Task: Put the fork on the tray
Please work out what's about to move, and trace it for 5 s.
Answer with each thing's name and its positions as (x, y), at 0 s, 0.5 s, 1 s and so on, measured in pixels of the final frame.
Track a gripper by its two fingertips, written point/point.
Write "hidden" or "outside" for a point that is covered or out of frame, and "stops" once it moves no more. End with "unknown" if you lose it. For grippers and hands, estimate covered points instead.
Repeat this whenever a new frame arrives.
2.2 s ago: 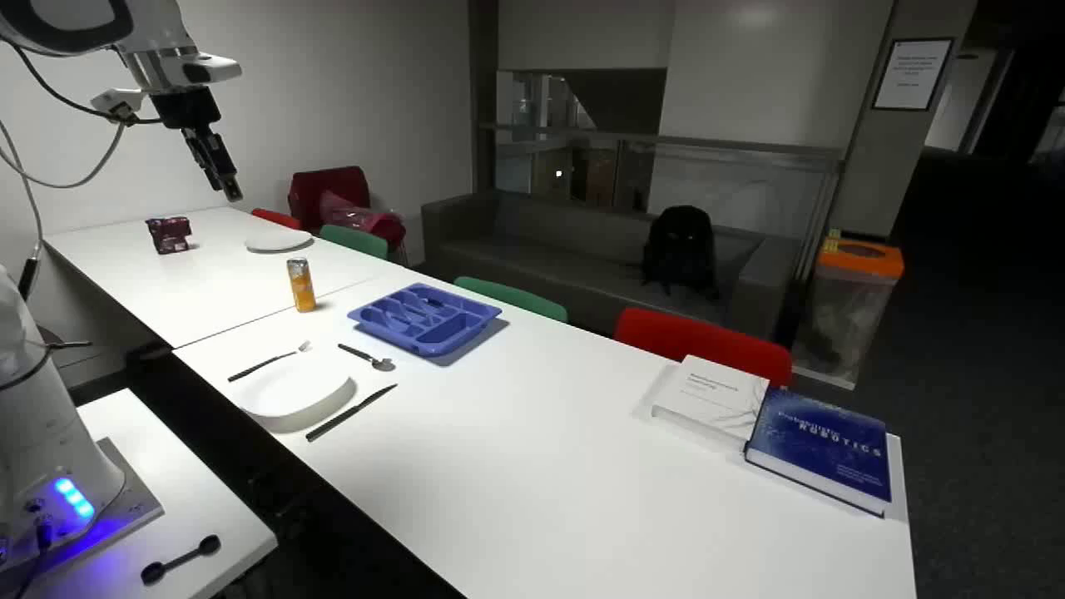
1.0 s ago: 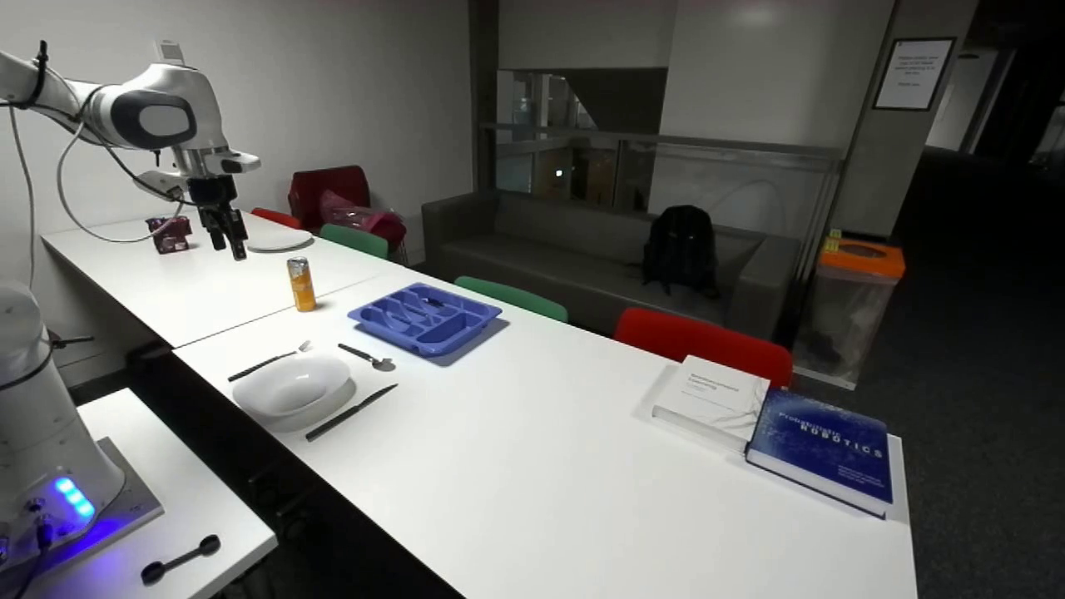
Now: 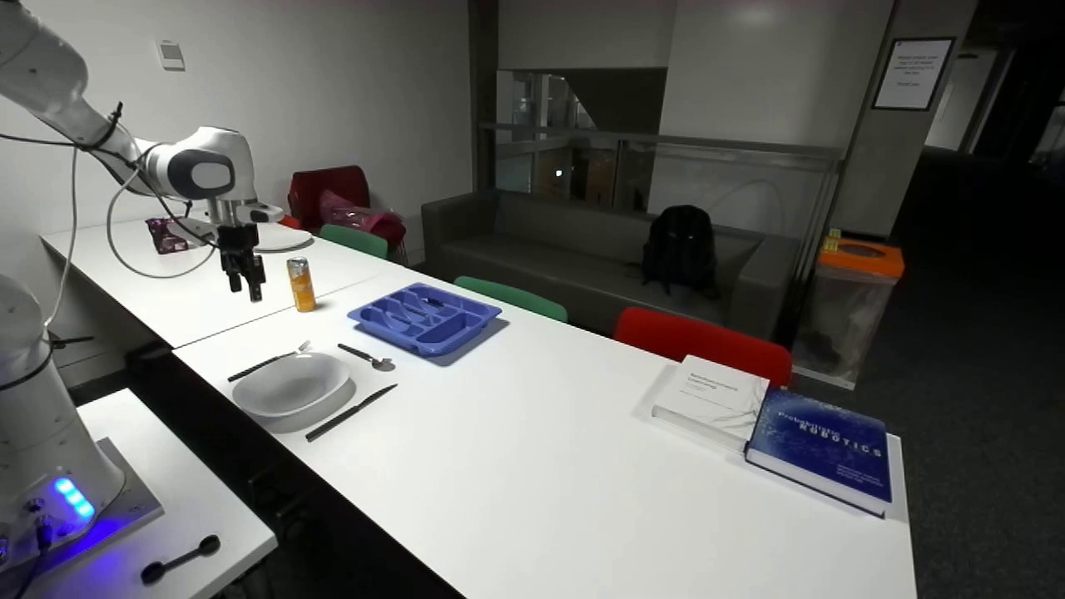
metal fork: (270, 361) (270, 361) (270, 361) (270, 361) (270, 361) (270, 361) (270, 361) (269, 361) (263, 356) (239, 322) (223, 275)
gripper: (258, 302)/(239, 292) (269, 342)/(252, 331) (265, 349)/(251, 335) (258, 354)/(248, 342) (258, 363)/(244, 355) (267, 366)/(249, 360) (266, 369)/(253, 365) (264, 368)/(257, 366) (261, 368)/(258, 367) (236, 331)/(233, 330) (211, 272)/(209, 270)

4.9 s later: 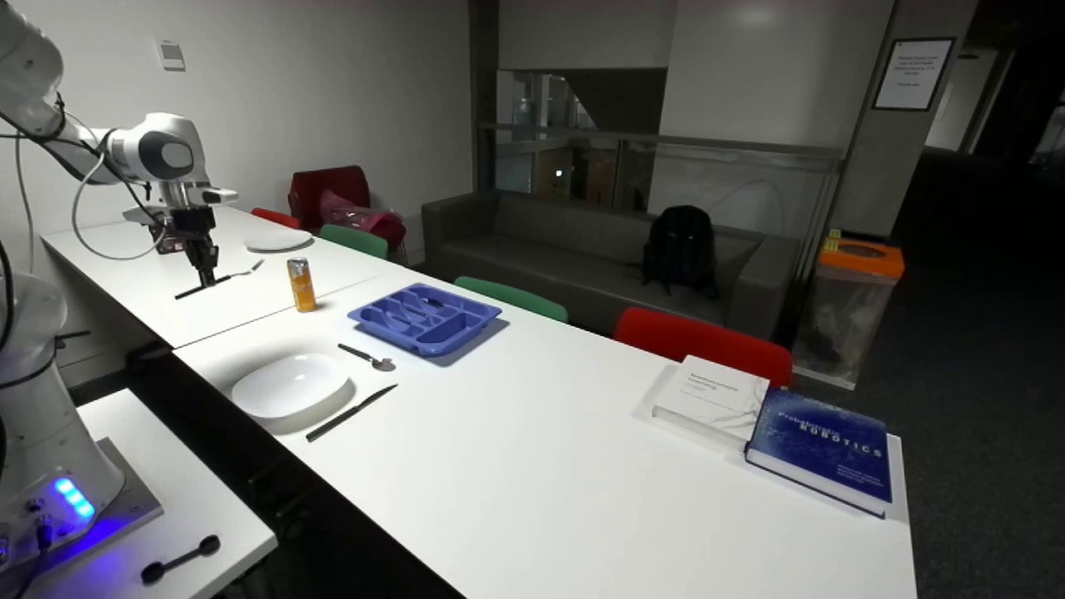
metal fork: (220, 280) (231, 261) (254, 252) (282, 247) (311, 243) (331, 237) (336, 235) (344, 245) (348, 259) (350, 265) (355, 270)
gripper: (213, 287)/(211, 287) (225, 259)/(224, 258) (224, 261)/(223, 260) (243, 253)/(242, 251) (310, 246)/(311, 244) (332, 241)/(333, 238) (338, 239)/(340, 236) (354, 252)/(357, 249) (353, 267)/(357, 264) stops

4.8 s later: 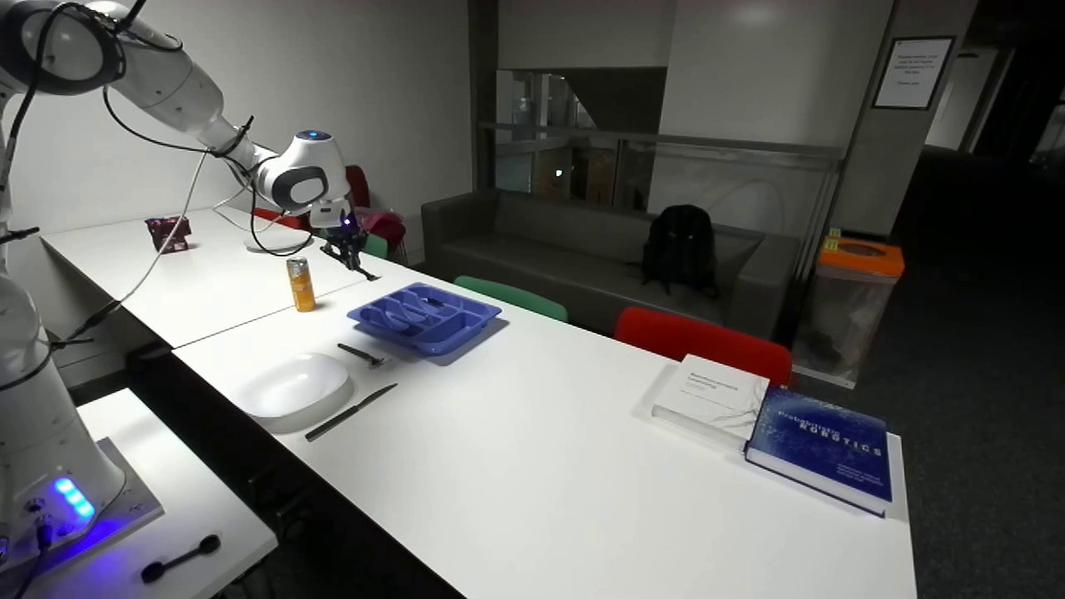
metal fork: (351, 265) (360, 278) (369, 291) (377, 302) (382, 308) (387, 314) (390, 318) (392, 323) stops
gripper: (354, 270)/(357, 268) (354, 272)/(358, 270) (363, 284)/(367, 283) (371, 302)/(375, 301) (378, 309)/(381, 308) (380, 314)/(383, 312) (382, 315)/(385, 314) (384, 319)/(388, 318) (385, 323)/(389, 321) (379, 322)/(397, 313) (368, 293)/(390, 281)

